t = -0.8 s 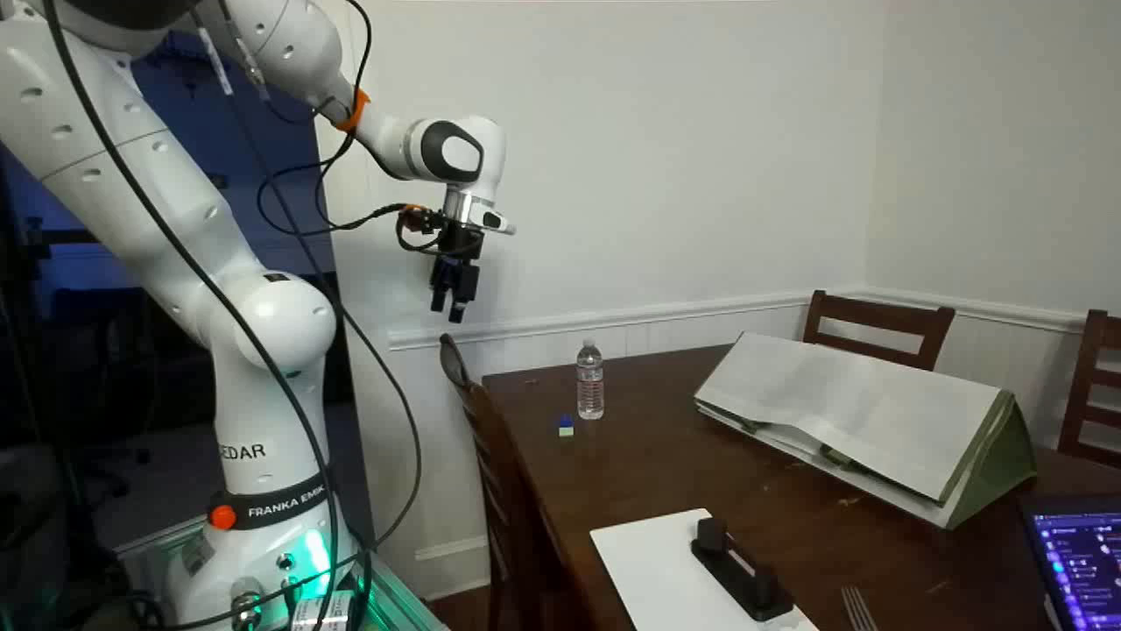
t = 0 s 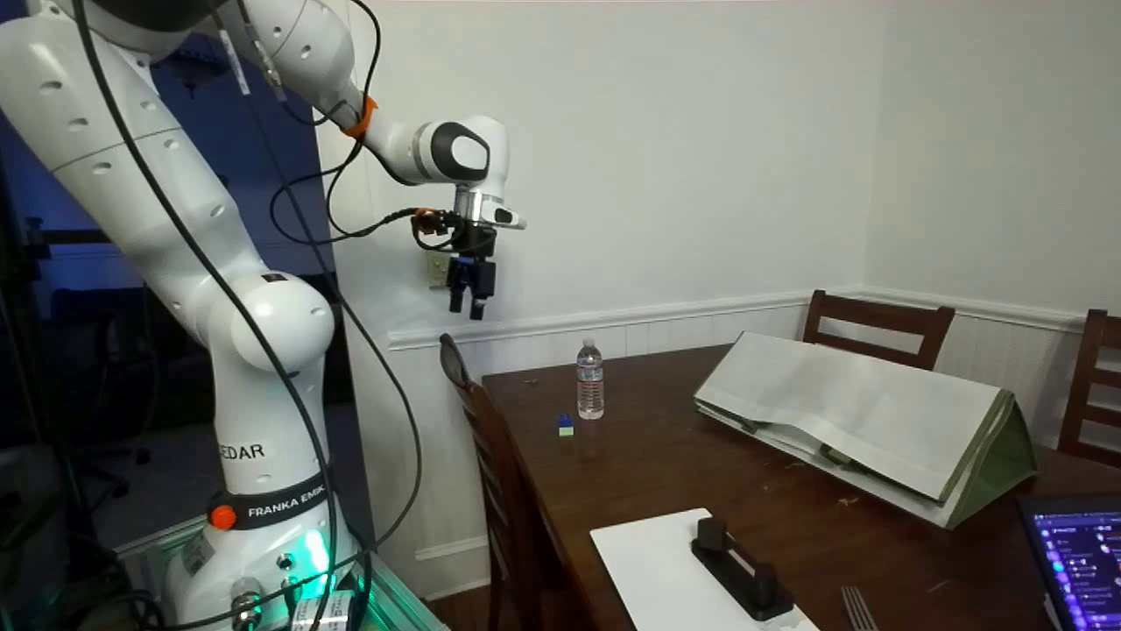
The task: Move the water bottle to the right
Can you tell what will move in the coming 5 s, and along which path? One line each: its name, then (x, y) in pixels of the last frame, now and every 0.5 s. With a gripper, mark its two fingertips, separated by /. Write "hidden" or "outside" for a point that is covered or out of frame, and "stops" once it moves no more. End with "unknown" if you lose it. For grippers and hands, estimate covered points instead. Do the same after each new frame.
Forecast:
clear plastic water bottle: (590, 382) (590, 382) (590, 382) (590, 382) (590, 382) (590, 382) (590, 379) (589, 354) (597, 334) (633, 335) (672, 349)
gripper: (476, 319)/(457, 313) (528, 316)/(509, 313) (565, 322)/(548, 318) (582, 333)/(567, 327) (593, 341)/(578, 335) (593, 346)/(585, 342) (589, 346)/(584, 343) (581, 318)/(578, 316) (594, 291)/(593, 289) (627, 282)/(629, 278) (666, 301)/(671, 295)

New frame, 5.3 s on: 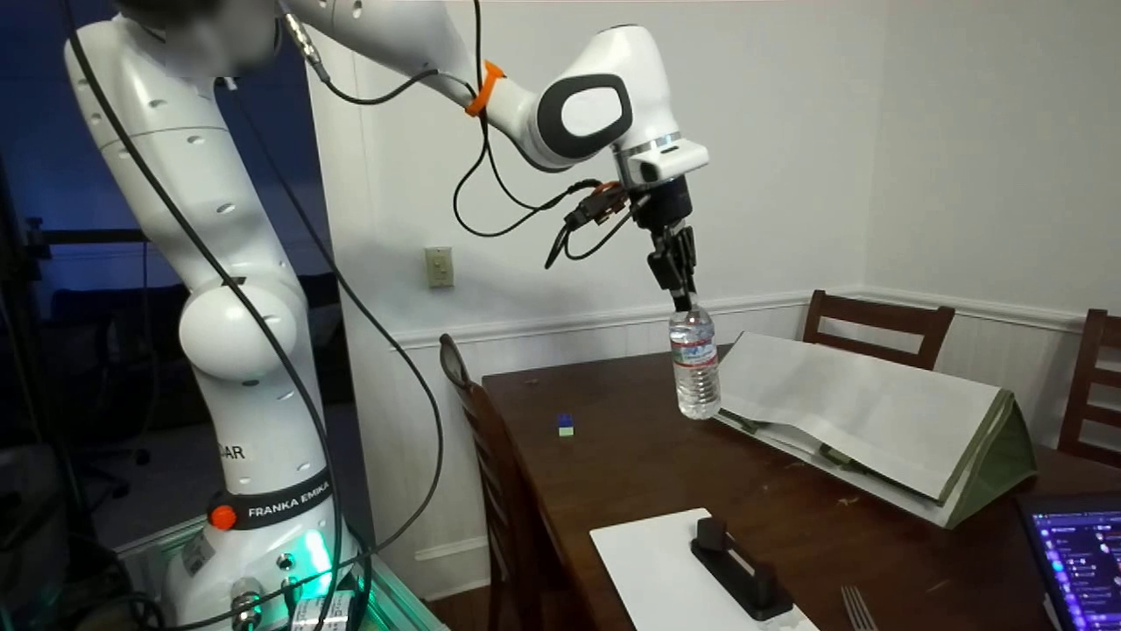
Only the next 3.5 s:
clear plastic water bottle: (695, 359) (697, 371) (735, 412) (775, 455) (792, 480) (797, 489) stops
gripper: (687, 310)/(692, 302) (688, 319)/(694, 311) (737, 355)/(744, 347) (774, 402)/(782, 394) (789, 430)/(798, 421) (795, 429)/(810, 414) (711, 373)/(727, 362) (681, 339)/(688, 340)

